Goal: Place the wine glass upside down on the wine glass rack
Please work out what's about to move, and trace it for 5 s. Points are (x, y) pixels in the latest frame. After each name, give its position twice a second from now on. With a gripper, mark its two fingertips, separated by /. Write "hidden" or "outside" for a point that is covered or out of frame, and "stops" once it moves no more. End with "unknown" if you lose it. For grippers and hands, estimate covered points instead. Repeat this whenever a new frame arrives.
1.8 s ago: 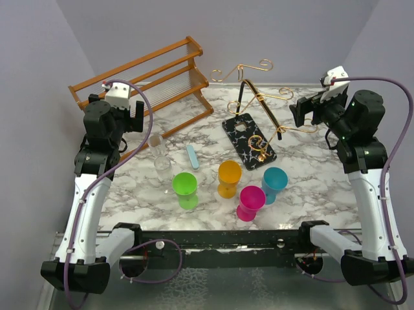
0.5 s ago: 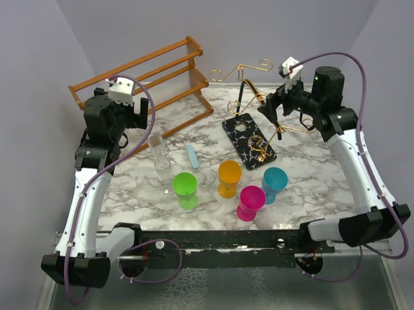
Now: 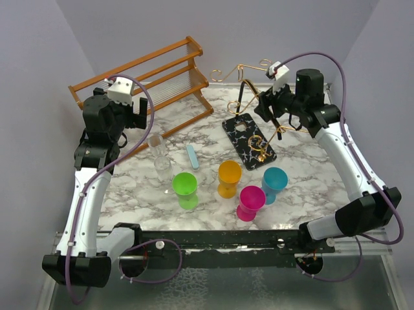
gold wine glass rack with black base: (258, 118) (258, 118) (261, 115) (264, 113) stops
clear wine glass: (158, 152) (158, 152) (158, 152) (158, 152) (158, 152) (158, 152) (158, 152) (159, 151) (158, 137) (167, 101) (195, 67)
robot's left gripper: (116, 102)/(145, 108) (115, 102)/(144, 108) (115, 102)/(143, 108) (118, 104)/(145, 110) (136, 111)/(159, 123) (140, 124)/(158, 136) (140, 132)/(153, 140) (150, 138)/(154, 140) (151, 128)/(151, 129) (151, 90)/(151, 90) (170, 52)/(171, 53)
robot's right gripper: (254, 110)/(267, 100) (258, 111)/(264, 107) (262, 107)/(266, 105) (270, 102)/(275, 101) (270, 102)/(274, 101) (261, 101)/(278, 98) (264, 99)/(283, 93) (266, 101)/(285, 94) (266, 101)/(287, 94) (262, 99)/(281, 85) (241, 97)/(249, 86)

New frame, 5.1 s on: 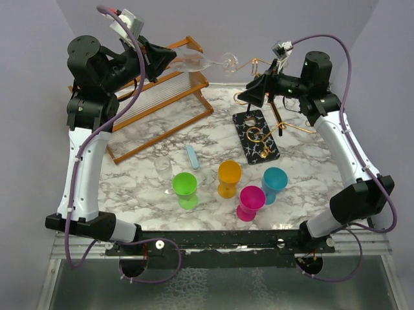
clear wine glass: (203, 62) (207, 62) (210, 64) (212, 65) (216, 68) (242, 48) (268, 23) (274, 24) (277, 40) (278, 53) (276, 60)
robot's left gripper: (173, 50)/(174, 51) (178, 49)/(179, 50) (180, 52)/(181, 52) (181, 54)/(182, 54) (181, 57)/(185, 59) (162, 53)/(181, 65) (161, 60)/(181, 73) (160, 62)/(181, 75) (161, 63)/(181, 76) (162, 68)/(182, 80) (163, 70)/(182, 82)
robot's right gripper: (238, 96)/(245, 87) (234, 81)/(241, 76) (238, 73)/(243, 71) (238, 73)/(242, 71) (242, 70)/(243, 69) (275, 54)/(276, 54) (306, 16)/(308, 16) (307, 10)/(309, 10) (293, 24)/(295, 23) (279, 44)/(279, 43) (279, 46)/(279, 45)

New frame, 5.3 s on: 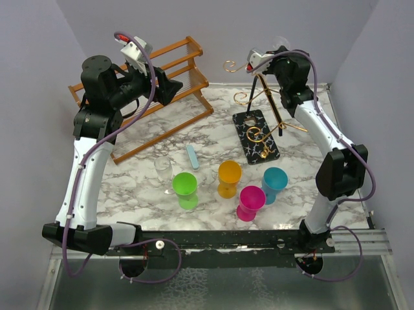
clear wine glass: (276, 61) (276, 65) (278, 67) (281, 66) (282, 64) (282, 64) (280, 66) (279, 71) (278, 76) stops
robot's right gripper: (279, 48)/(280, 46) (280, 52)/(280, 50) (282, 53)/(283, 52) (289, 53)/(289, 52) (293, 48)/(293, 47) (290, 47)/(291, 45) (287, 50)/(288, 49) (279, 55)/(280, 53) (276, 58)/(278, 55) (272, 61)/(276, 54) (266, 64)/(270, 56)

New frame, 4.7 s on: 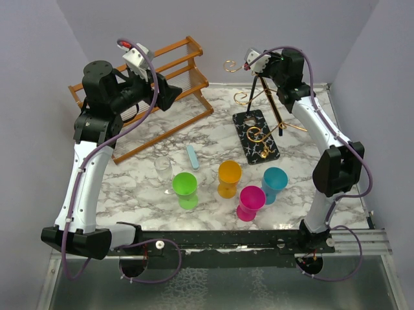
clear wine glass: (165, 175) (165, 175) (165, 175) (165, 175) (165, 175) (165, 175) (163, 166) (162, 127) (179, 76) (201, 62) (208, 63)
robot's left gripper: (162, 75)/(181, 88) (161, 79)/(180, 92) (151, 96)/(172, 114) (150, 130)/(164, 152) (155, 147)/(162, 158) (161, 155)/(164, 159) (159, 154)/(159, 154) (152, 115)/(152, 115) (160, 65)/(161, 66) (179, 54)/(179, 54) (182, 54)/(183, 55)
robot's right gripper: (270, 61)/(274, 53) (263, 65)/(268, 57) (263, 59)/(278, 40) (260, 81)/(275, 57) (258, 94)/(272, 70) (258, 96)/(271, 72) (257, 97)/(271, 73) (257, 98)/(271, 73) (249, 95)/(262, 73) (231, 88)/(241, 76) (233, 77)/(241, 72)

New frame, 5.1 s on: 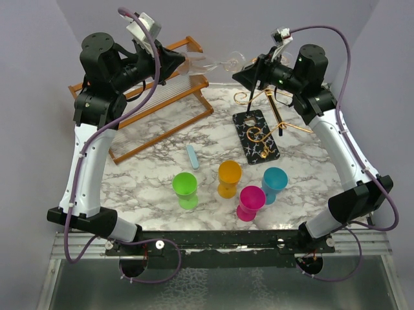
clear wine glass: (209, 63) (211, 65) (213, 68) (217, 68) (222, 60) (226, 47) (227, 36) (241, 39) (242, 51) (237, 62) (236, 65)
robot's left gripper: (183, 55)/(184, 56) (184, 57)/(184, 58) (185, 60)/(185, 60) (180, 63)/(189, 71) (140, 52)/(169, 67) (126, 50)/(159, 64) (127, 50)/(159, 65) (130, 51)/(161, 66) (132, 53)/(163, 68) stops
robot's right gripper: (233, 75)/(241, 70) (237, 70)/(242, 67) (238, 69)/(239, 68) (244, 65)/(246, 64) (258, 54)/(260, 54) (259, 36)/(261, 35) (258, 25)/(260, 24) (268, 22)/(269, 21) (262, 33)/(263, 31) (252, 46)/(252, 45) (247, 48)/(248, 46)

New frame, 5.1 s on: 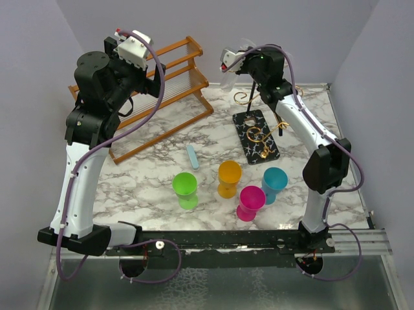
clear wine glass: (235, 66) (232, 72) (227, 76) (223, 79) (223, 81) (226, 83) (228, 84) (226, 84) (226, 86) (229, 88) (229, 88)
robot's left gripper: (134, 55)/(164, 71) (134, 55)/(165, 71) (135, 56)/(165, 71) (135, 57)/(165, 72) (135, 57)/(165, 72) (135, 56)/(165, 72) (135, 58)/(164, 74) (135, 59)/(165, 75) (140, 64)/(168, 80) (157, 86)/(178, 107) (173, 142)/(179, 166)
robot's right gripper: (246, 49)/(247, 48) (243, 54)/(243, 53) (235, 58)/(236, 57) (231, 60)/(231, 58) (231, 61)/(231, 59) (234, 57)/(234, 55) (234, 62)/(235, 57) (238, 64)/(239, 59) (243, 65)/(246, 56) (254, 60)/(262, 47) (263, 68)/(281, 49)

